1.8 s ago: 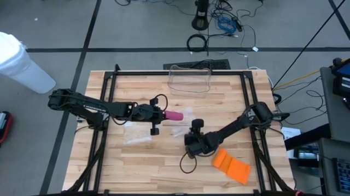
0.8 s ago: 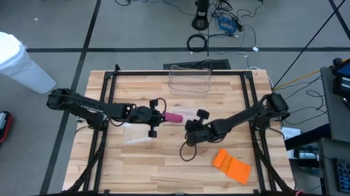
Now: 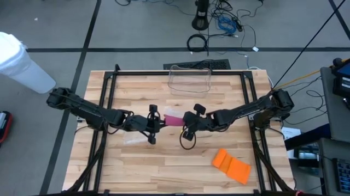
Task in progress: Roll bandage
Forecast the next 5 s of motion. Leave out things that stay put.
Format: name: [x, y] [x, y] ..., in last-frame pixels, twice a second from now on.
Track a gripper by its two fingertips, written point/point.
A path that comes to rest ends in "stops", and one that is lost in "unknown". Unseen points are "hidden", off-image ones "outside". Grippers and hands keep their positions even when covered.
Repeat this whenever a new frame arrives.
pink rolled bandage: [174, 121] [173, 118] [171, 115] [170, 112] [170, 111] [170, 111] [169, 111] [169, 111] [170, 113] [171, 114] [175, 120]
clear plastic bag: [180, 118] [181, 119] [188, 125] [190, 126] [190, 126] [190, 123] [190, 123] [190, 122] [192, 116] [194, 116] [189, 117]
robot's left gripper: [169, 122]/[169, 123] [167, 120]/[167, 121] [166, 117]/[166, 118] [166, 114]/[166, 115] [165, 113]/[166, 114] [165, 114]/[165, 115] [165, 114]/[165, 115] [165, 114]/[165, 115] [165, 116]/[165, 117] [165, 116]/[165, 117] [169, 122]/[169, 123]
robot's right gripper: [182, 121]/[182, 121] [183, 117]/[183, 117] [191, 123]/[191, 123] [189, 142]/[189, 140] [188, 139]/[189, 133] [189, 135]/[190, 131] [189, 134]/[190, 130] [191, 133]/[192, 129] [196, 126]/[197, 124] [196, 126]/[196, 126] [190, 123]/[190, 123]

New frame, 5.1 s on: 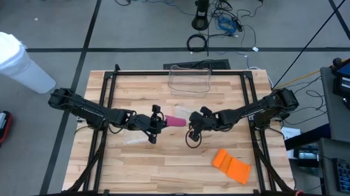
pink rolled bandage: [176, 121] [180, 124] [180, 122] [179, 121] [179, 121] [178, 117] [177, 115] [177, 117] [178, 118] [178, 116] [177, 110]
clear plastic bag: [188, 118] [188, 117] [187, 116] [186, 115] [186, 115] [186, 114] [185, 113] [185, 112] stops
robot's left gripper: [170, 123]/[170, 124] [175, 124]/[175, 125] [173, 124]/[173, 125] [173, 122]/[173, 123] [173, 122]/[173, 123] [172, 118]/[172, 119] [170, 118]/[170, 119] [173, 120]/[173, 121] [172, 118]/[172, 119] [172, 117]/[172, 118] [171, 112]/[171, 113]
robot's right gripper: [190, 123]/[190, 123] [189, 122]/[189, 122] [187, 122]/[187, 122] [187, 121]/[187, 121] [187, 121]/[187, 121] [187, 120]/[187, 120] [184, 117]/[184, 117] [186, 115]/[186, 115] [186, 118]/[186, 118] [184, 119]/[184, 119] [184, 122]/[184, 122]

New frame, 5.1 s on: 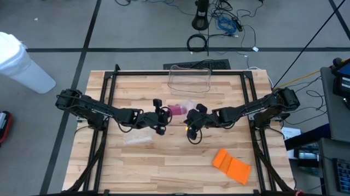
pink rolled bandage: [177, 109] [180, 112] [183, 114] [184, 113] [185, 112] [186, 113] [187, 115] [188, 118] [187, 122] [185, 127] [183, 133]
clear plastic bag: [188, 111] [191, 111] [194, 113] [195, 114] [195, 114] [195, 116] [195, 118] [195, 120] [193, 124] [191, 129] [188, 137]
robot's left gripper: [172, 112]/[172, 113] [175, 115]/[175, 116] [177, 116]/[178, 117] [178, 117]/[179, 118] [179, 117]/[180, 118] [182, 118]/[182, 119] [182, 120]/[183, 121] [183, 123]/[183, 124] [181, 124]/[181, 125] [179, 129]/[178, 130] [175, 133]/[174, 134]
robot's right gripper: [184, 122]/[184, 122] [186, 121]/[186, 121] [187, 120]/[187, 120] [190, 117]/[190, 117] [185, 117]/[185, 117] [187, 116]/[187, 116] [190, 121]/[190, 121] [186, 123]/[186, 123] [185, 125]/[185, 125] [186, 135]/[188, 129] [195, 134]/[197, 126]

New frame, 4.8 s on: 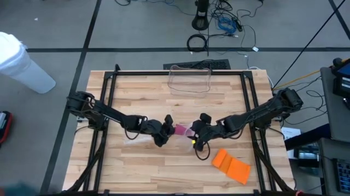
pink rolled bandage: [184, 131] [183, 137] [182, 138] [182, 139] [182, 139] [183, 137] [182, 136] [182, 139] [183, 139] [181, 135] [179, 130]
clear plastic bag: [189, 135] [188, 140] [188, 142] [188, 143] [188, 143] [188, 141] [187, 141] [187, 142] [186, 141] [184, 136] [181, 130]
robot's left gripper: [176, 132]/[176, 133] [175, 137]/[175, 137] [176, 139]/[175, 139] [176, 139]/[175, 139] [176, 139]/[175, 139] [176, 137]/[176, 137] [176, 136]/[175, 137] [176, 139]/[175, 139] [179, 141]/[179, 142] [180, 138]/[179, 139] [179, 132]/[179, 133]
robot's right gripper: [188, 136]/[190, 128] [193, 129]/[193, 121] [192, 134]/[192, 126] [190, 133]/[190, 125] [189, 133]/[189, 126] [189, 134]/[189, 127] [190, 135]/[189, 127] [187, 134]/[187, 132] [187, 130]/[187, 130] [179, 129]/[179, 129] [179, 124]/[179, 124]

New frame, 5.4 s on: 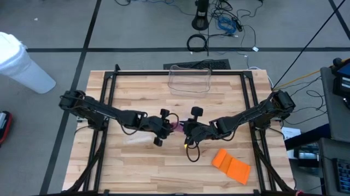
pink rolled bandage: [177, 127] [176, 124] [175, 121] [173, 124] [173, 119] [173, 119] [172, 121] [172, 125] [171, 124] [171, 119] [172, 116]
clear plastic bag: [179, 126] [179, 124] [178, 121] [176, 123] [176, 119] [175, 119] [174, 122] [174, 125] [172, 124] [172, 119] [173, 116]
robot's left gripper: [175, 127]/[174, 131] [168, 117]/[167, 128] [172, 122]/[170, 132] [167, 118]/[166, 128] [165, 115]/[165, 125] [167, 114]/[168, 121] [166, 118]/[166, 118] [164, 123]/[164, 123] [164, 119]/[164, 119] [166, 114]/[166, 115] [165, 110]/[166, 111]
robot's right gripper: [180, 122]/[180, 122] [182, 117]/[182, 117] [180, 118]/[180, 118] [181, 118]/[181, 118] [181, 115]/[181, 115] [182, 116]/[182, 116] [181, 124]/[182, 124] [178, 127]/[179, 122] [181, 131]/[182, 129] [182, 131]/[182, 131] [183, 122]/[183, 122]

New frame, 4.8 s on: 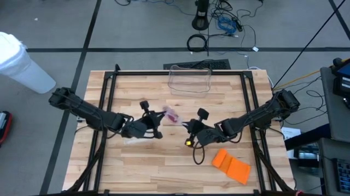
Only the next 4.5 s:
pink rolled bandage: [172, 116] [173, 117] [171, 125] [171, 124] [173, 127] stops
clear plastic bag: [173, 116] [174, 117] [172, 125] [172, 123] [175, 125] [177, 127] stops
robot's left gripper: [166, 111]/[167, 112] [167, 103]/[170, 110] [168, 113]/[169, 123] [171, 110]/[174, 120] [172, 113]/[175, 123] [170, 112]/[173, 121] [170, 116]/[170, 125] [168, 118]/[167, 127] [168, 122]/[166, 131] [168, 123]/[166, 132]
robot's right gripper: [182, 123]/[182, 123] [181, 124]/[181, 124] [176, 125]/[176, 125] [176, 121]/[176, 121] [175, 121]/[175, 121] [182, 117]/[182, 117] [192, 132]/[192, 129] [194, 133]/[193, 125] [193, 128]/[193, 125] [188, 126]/[188, 126]

